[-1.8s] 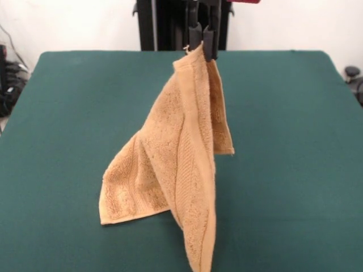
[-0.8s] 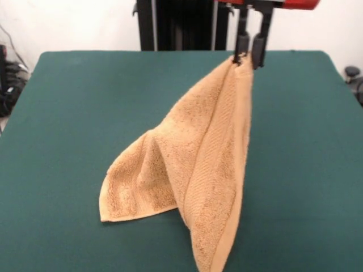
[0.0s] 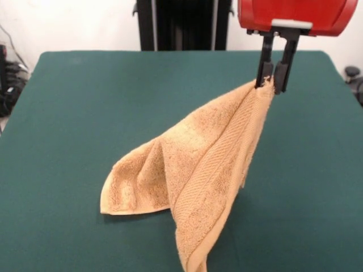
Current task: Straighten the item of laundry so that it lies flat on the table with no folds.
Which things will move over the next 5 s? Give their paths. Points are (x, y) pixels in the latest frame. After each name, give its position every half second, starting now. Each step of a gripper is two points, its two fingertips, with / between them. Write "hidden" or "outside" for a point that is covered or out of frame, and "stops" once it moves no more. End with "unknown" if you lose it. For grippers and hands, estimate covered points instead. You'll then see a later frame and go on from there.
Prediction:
orange towel: (196, 170) (196, 171) (198, 173) (208, 189) (218, 207) stops
red gripper with black fingers: (261, 90)/(279, 94) (260, 91)/(277, 96) (264, 97)/(283, 102) (274, 113)/(307, 119) (263, 116)/(315, 123) (237, 109)/(288, 118) (165, 100)/(215, 112) (81, 89)/(128, 105) (69, 90)/(112, 105) (86, 99)/(125, 113) (100, 111)/(136, 122)

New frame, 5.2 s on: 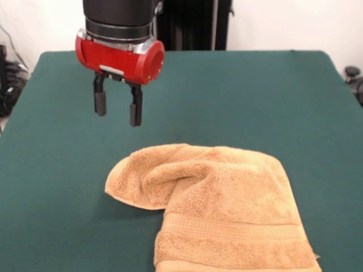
red gripper with black fingers: (101, 116)/(135, 126) (114, 114)/(148, 124) (138, 87)/(172, 97) (124, 29)/(159, 41) (88, 22)/(123, 36) (64, 44)/(98, 58) (68, 57)/(102, 71) (70, 56)/(104, 70) (84, 46)/(118, 60) (100, 28)/(132, 41) (104, 11)/(137, 25)

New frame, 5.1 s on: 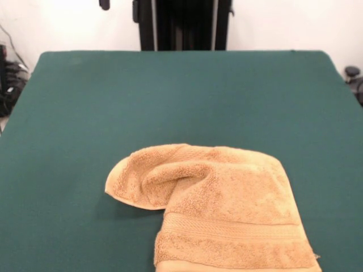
red gripper with black fingers: (105, 10)/(137, 23) (107, 49)/(140, 62) (114, 106)/(148, 117) (121, 159)/(154, 169) (128, 187)/(160, 196) (138, 189)/(170, 198) (139, 177)/(171, 185) (130, 177)/(163, 186) (103, 170)/(135, 180) (81, 161)/(112, 172) (93, 157)/(123, 167)

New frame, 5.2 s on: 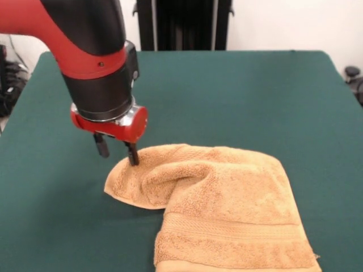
orange towel: (218, 207) (218, 207) (218, 207) (218, 208) (219, 211) (219, 211) (220, 210) (219, 206) (217, 200) (214, 196) (205, 187)
red gripper with black fingers: (105, 157)/(135, 165) (120, 159)/(149, 167) (122, 162)/(151, 169) (123, 166)/(152, 174) (123, 174)/(150, 180) (129, 175)/(144, 179) (132, 173)/(144, 177) (132, 161)/(144, 165) (130, 138)/(143, 142) (131, 120)/(143, 124) (127, 104)/(139, 108)

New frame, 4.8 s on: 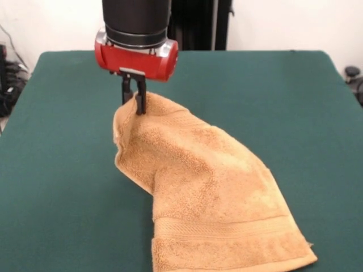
orange towel: (209, 192) (197, 179) (195, 167) (189, 155) (178, 141) (162, 127) (150, 112) (147, 103) (151, 102) (153, 106) (156, 116)
red gripper with black fingers: (128, 110)/(141, 114) (124, 94)/(137, 97) (132, 76)/(144, 81) (134, 64)/(147, 69) (128, 50)/(141, 54) (115, 31)/(129, 36) (108, 17)/(121, 22) (108, 5)/(122, 10) (113, 6)/(127, 11) (116, 13)/(129, 18) (126, 29)/(140, 34)

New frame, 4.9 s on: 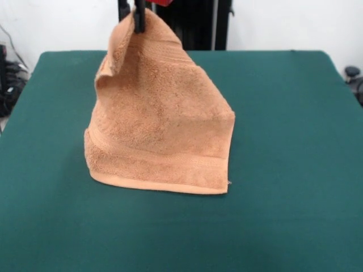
orange towel: (155, 115) (158, 119) (156, 125) (153, 129) (152, 126) (148, 115) (142, 96) (139, 84) (148, 81) (159, 75) (169, 66)
red gripper with black fingers: (125, 28)/(139, 33) (132, 33)/(145, 38) (125, 48)/(138, 53) (116, 61)/(128, 65) (114, 54)/(127, 58) (111, 31)/(124, 36) (102, 5)/(115, 7) outside outside outside outside

